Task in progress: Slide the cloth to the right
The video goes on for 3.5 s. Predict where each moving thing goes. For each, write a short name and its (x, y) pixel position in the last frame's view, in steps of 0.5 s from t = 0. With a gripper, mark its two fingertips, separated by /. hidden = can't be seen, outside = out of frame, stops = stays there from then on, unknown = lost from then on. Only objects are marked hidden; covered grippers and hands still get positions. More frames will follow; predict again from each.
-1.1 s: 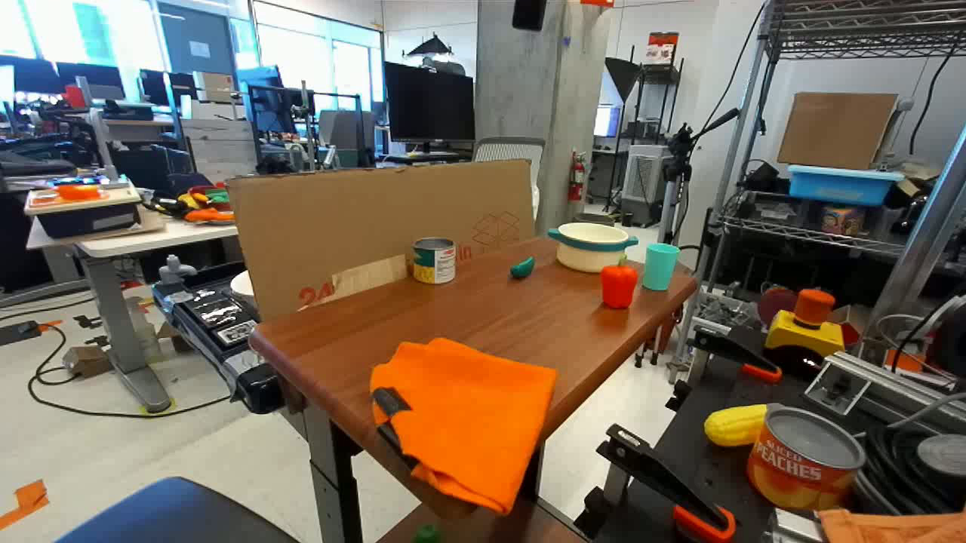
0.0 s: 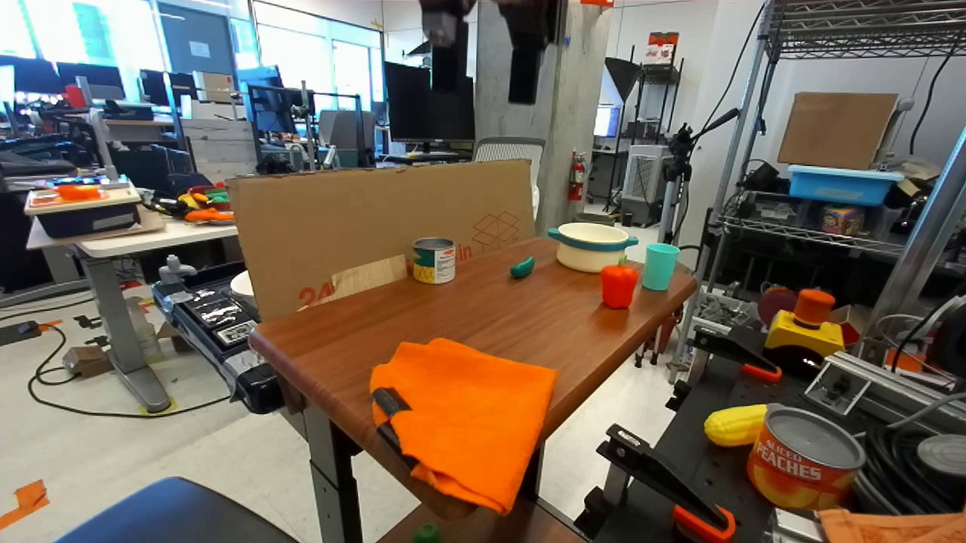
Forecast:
orange cloth: (463, 418) (463, 418) (463, 418) (466, 415) (484, 376) (499, 354) (513, 335) (527, 317)
robot gripper: (444, 91)/(521, 103) (425, 242)/(494, 219) (406, 394)/(466, 336) (417, 421)/(476, 363) (442, 384)/(497, 343) (459, 357)/(511, 319) (475, 331)/(525, 295) (491, 308)/(537, 273)

